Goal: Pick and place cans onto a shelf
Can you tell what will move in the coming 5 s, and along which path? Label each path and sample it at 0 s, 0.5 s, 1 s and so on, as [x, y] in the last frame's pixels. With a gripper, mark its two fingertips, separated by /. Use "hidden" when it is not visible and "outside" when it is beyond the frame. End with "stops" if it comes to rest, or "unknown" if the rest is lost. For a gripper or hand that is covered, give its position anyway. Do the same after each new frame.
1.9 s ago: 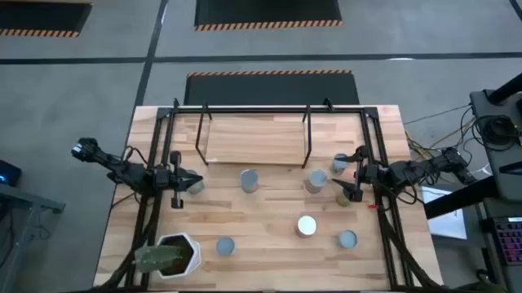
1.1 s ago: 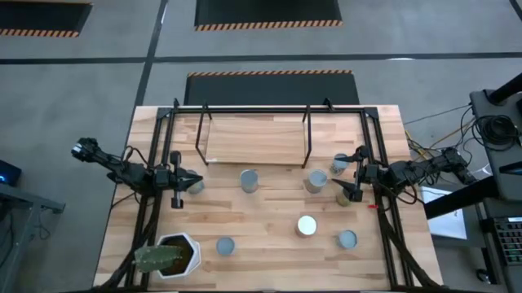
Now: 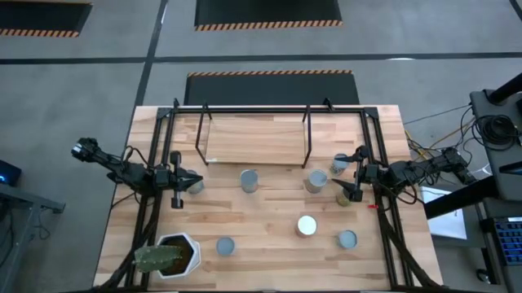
robot's left gripper: [203, 178]/[203, 178] [198, 173]/[198, 173] [184, 161]/[184, 161] [183, 160]/[183, 160] [182, 156]/[182, 156] [209, 170]/[209, 170] [219, 177]/[219, 177] stops
robot's right gripper: [329, 181]/[331, 163] [329, 182]/[330, 167] [330, 179]/[330, 167] [330, 180]/[331, 165] [340, 185]/[336, 166] [330, 186]/[328, 165] [306, 194]/[303, 172] [277, 178]/[278, 158] [257, 181]/[257, 161] [249, 184]/[249, 166] [250, 187]/[250, 168]

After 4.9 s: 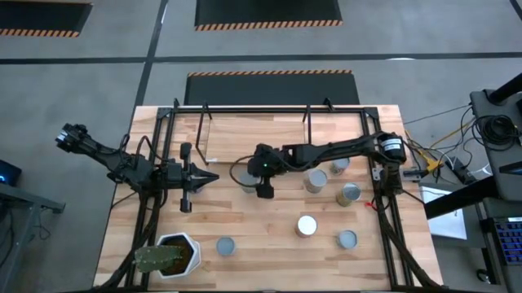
tin can with orange and white label: [249, 181] [249, 181] [248, 181] [247, 161] [247, 146] stops
robot's left gripper: [219, 177]/[219, 177] [219, 177]/[219, 177] [219, 177]/[219, 177] [219, 177]/[219, 177] [219, 177]/[219, 177] [219, 177]/[219, 177] [221, 178]/[221, 178] [232, 183]/[232, 183] [243, 165]/[243, 165] [247, 153]/[247, 153] [249, 151]/[249, 151]
robot's right gripper: [250, 186]/[250, 167] [249, 187]/[250, 170] [248, 185]/[249, 170] [240, 150]/[246, 137] [244, 149]/[251, 136] [244, 148]/[253, 133] [259, 167]/[262, 153] [279, 194]/[279, 194] [284, 188]/[284, 187] [285, 177]/[285, 177] [293, 170]/[293, 170]

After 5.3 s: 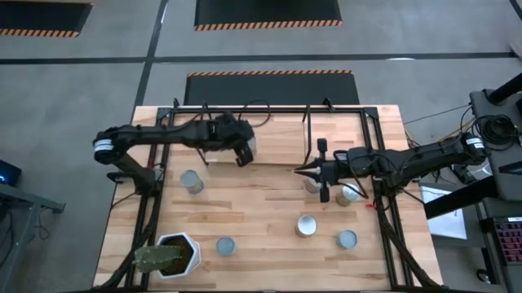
tin can with orange and white label: [248, 145] [248, 145] hidden hidden hidden hidden hidden hidden [223, 121] stops
robot's left gripper: [247, 139]/[247, 139] [245, 140]/[245, 140] [228, 126]/[228, 126] [230, 127]/[230, 127] [224, 124]/[224, 124] [220, 119]/[220, 119] [224, 128]/[224, 128] [226, 127]/[226, 127] [228, 158]/[228, 158] [199, 176]/[199, 176] [187, 177]/[191, 178]

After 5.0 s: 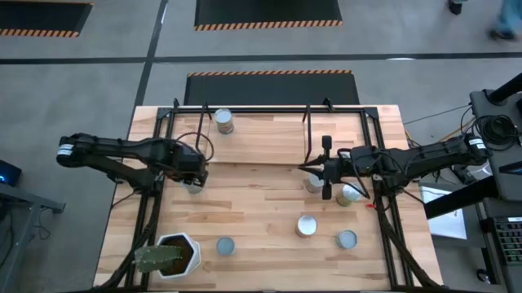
tin can with blue and green label: [193, 181] [193, 181] [193, 181] [194, 181] [194, 181] [194, 181] [194, 181] [200, 182] [207, 182] [219, 154] [228, 141]
robot's left gripper: [187, 177]/[191, 178] [179, 170]/[197, 177] [178, 172]/[195, 178] [180, 174]/[197, 180] [182, 174]/[199, 178] [183, 174]/[200, 179] [183, 175]/[200, 180] [184, 177]/[200, 182] [198, 175]/[212, 181] [224, 151]/[237, 163] [222, 131]/[234, 143]

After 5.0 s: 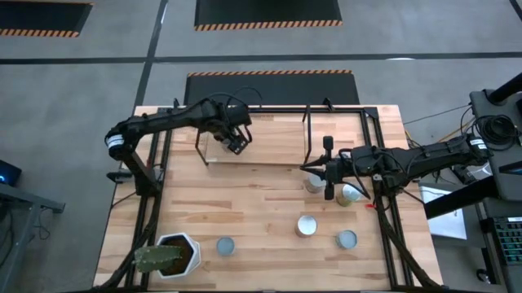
robot's left gripper: [222, 131]/[234, 143] [222, 131]/[234, 141] [219, 132]/[232, 142] [219, 130]/[234, 142] [225, 126]/[239, 140] [228, 132]/[229, 133] [225, 136]/[225, 136] [223, 134]/[223, 134] [223, 133]/[223, 133] [230, 128]/[230, 128] [252, 176]/[252, 176]

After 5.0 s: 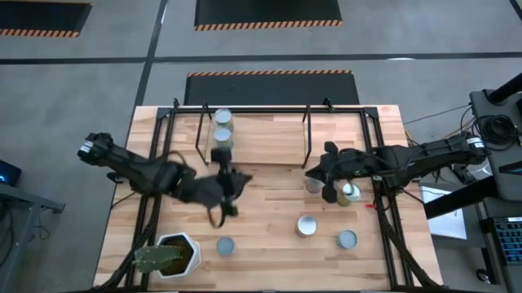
tin can with pale brown label: [316, 181] [316, 181] [316, 181] hidden hidden hidden [293, 184] [267, 166] [260, 151] stops
robot's left gripper: [252, 176]/[252, 176] [239, 177]/[239, 177] [232, 173]/[232, 173] [232, 173]/[232, 173] [232, 173]/[232, 173] [233, 175]/[233, 175] [229, 172]/[229, 172] stops
robot's right gripper: [306, 175]/[306, 175] [325, 178]/[325, 178] [315, 183]/[322, 175] [311, 183]/[324, 168] [313, 185]/[322, 172] [313, 186]/[322, 173] [299, 187]/[306, 170] [269, 169]/[270, 150] [261, 156]/[259, 140] [260, 154]/[258, 135] [268, 148]/[267, 132]

